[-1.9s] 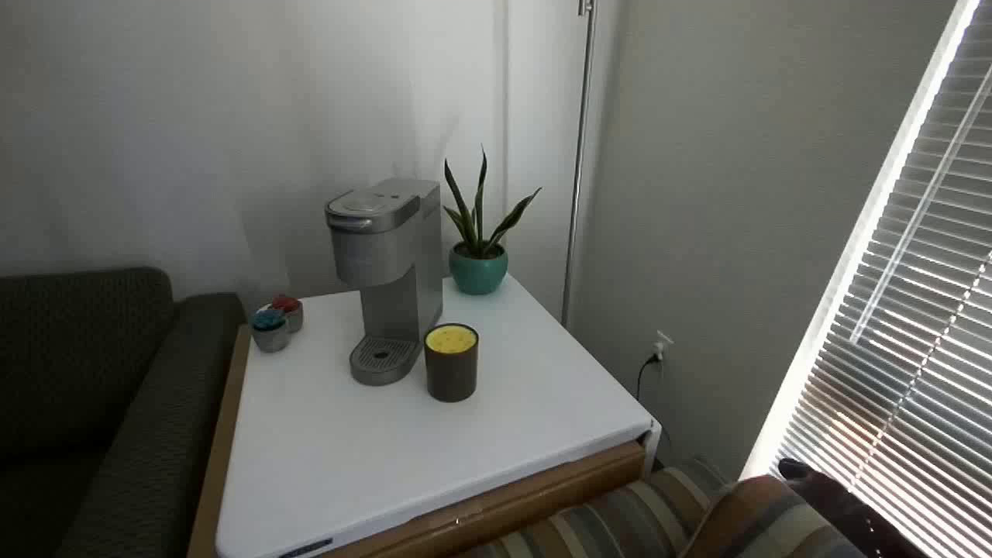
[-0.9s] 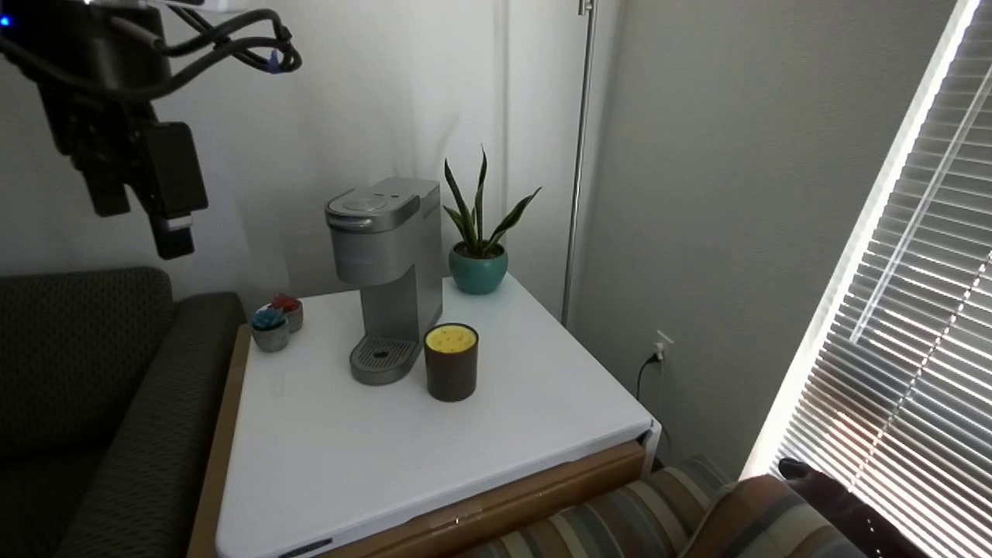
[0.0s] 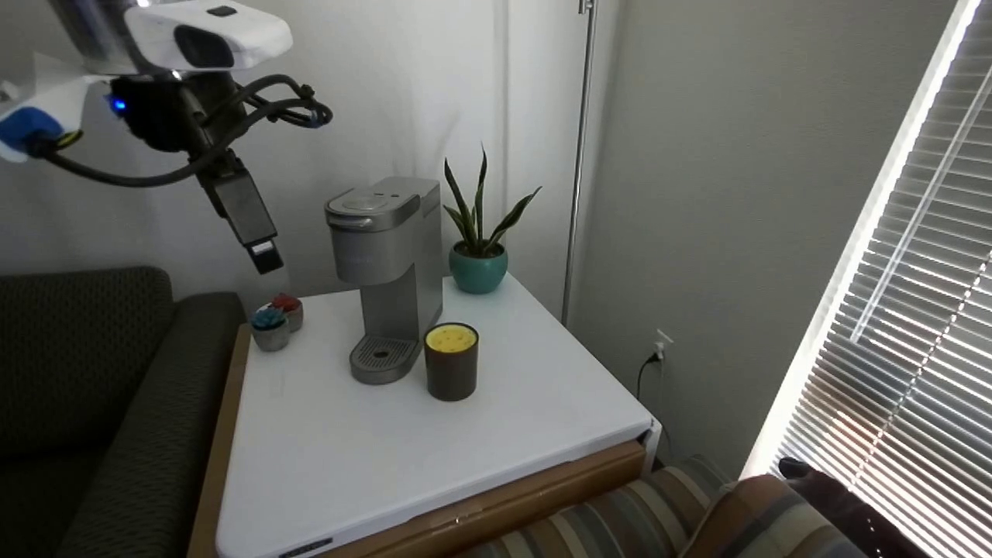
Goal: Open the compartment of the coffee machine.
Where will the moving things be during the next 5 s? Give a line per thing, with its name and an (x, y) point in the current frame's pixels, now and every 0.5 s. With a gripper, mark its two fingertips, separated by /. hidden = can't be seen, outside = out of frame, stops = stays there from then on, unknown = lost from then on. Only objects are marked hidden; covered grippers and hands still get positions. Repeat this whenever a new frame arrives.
black robot gripper: (271, 270)/(260, 248) (310, 282)/(310, 231) (313, 285)/(313, 236) (325, 279)/(323, 227) (338, 284)/(339, 231) (334, 278)/(336, 227) (331, 272)/(332, 224) (346, 252)/(343, 225) (347, 246)/(344, 229) (351, 240)/(348, 228) (356, 234)/(353, 223)

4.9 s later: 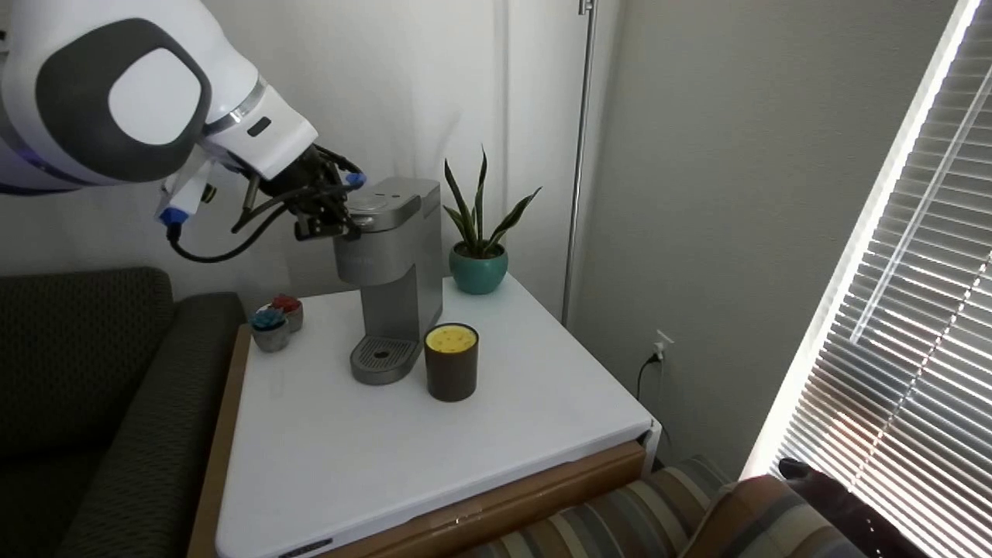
gray coffee machine lid: (374, 206) (374, 202) (374, 199) (372, 181) (369, 174) (367, 172) (369, 169) stops
black robot gripper: (355, 237)/(352, 226) (361, 212)/(358, 201) (363, 195)/(360, 184) (366, 160)/(369, 151) (362, 141)/(367, 134) (360, 136)/(365, 130) (366, 131)/(371, 125) (375, 124)/(379, 118) (378, 123)/(382, 116) (386, 122)/(392, 116) (362, 116)/(368, 110)

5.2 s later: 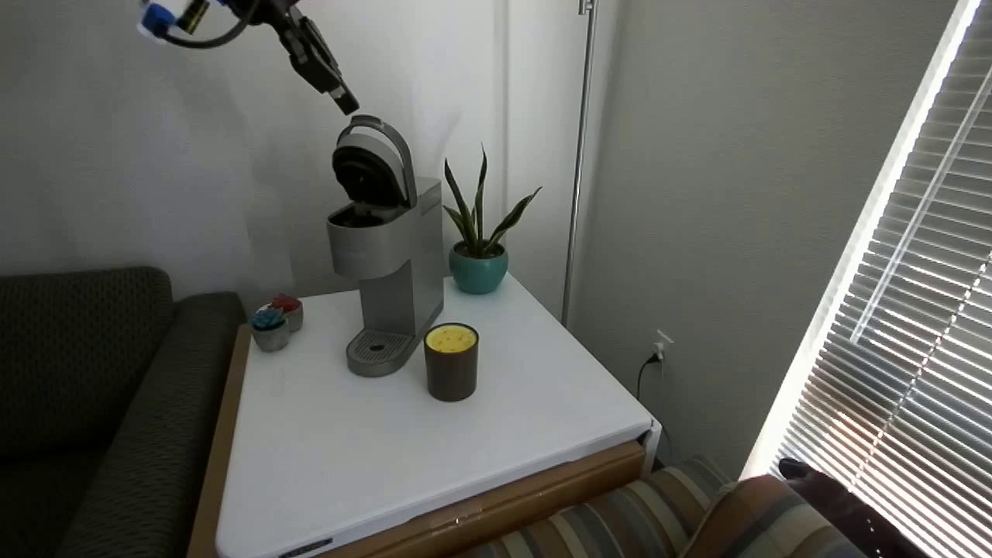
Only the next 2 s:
black robot gripper: (349, 113)/(355, 107) (275, 118)/(281, 113) (255, 123)/(261, 119) (249, 123)/(255, 119) (246, 121)/(253, 116)

